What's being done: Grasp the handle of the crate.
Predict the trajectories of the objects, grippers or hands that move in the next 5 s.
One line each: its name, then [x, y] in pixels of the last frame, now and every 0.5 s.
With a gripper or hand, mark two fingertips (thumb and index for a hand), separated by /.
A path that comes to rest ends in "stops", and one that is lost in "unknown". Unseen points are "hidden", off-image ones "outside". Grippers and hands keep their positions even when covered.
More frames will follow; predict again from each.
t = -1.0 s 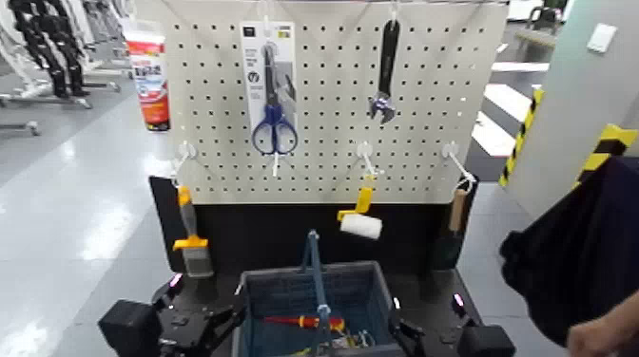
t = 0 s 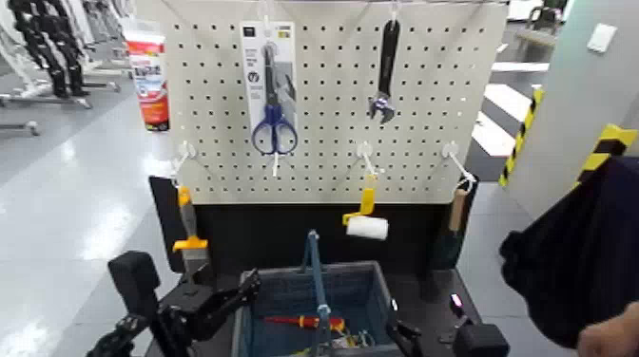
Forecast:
red and yellow screwdriver: [308, 322] [308, 322] [308, 322] [308, 322] [308, 322] [308, 322] [306, 323] [299, 324] [292, 333] [301, 329] [300, 331]
human hand: [579, 348]/[589, 355] [626, 334]/[634, 350] [618, 300]/[627, 318] [627, 248]/[633, 263] [625, 239]/[631, 254] [632, 249]/[637, 262] [626, 247]/[633, 263] [630, 252]/[636, 266] [632, 256]/[637, 271] stops
robot's left gripper: [210, 265]/[257, 270] [247, 269]/[276, 258] [280, 273]/[296, 254] [303, 274]/[311, 250] [316, 269]/[320, 246] [329, 261]/[330, 254] [332, 261]/[332, 260] [336, 264]/[336, 263] [334, 273]/[334, 272] [328, 269]/[329, 268] [331, 268]/[331, 267]

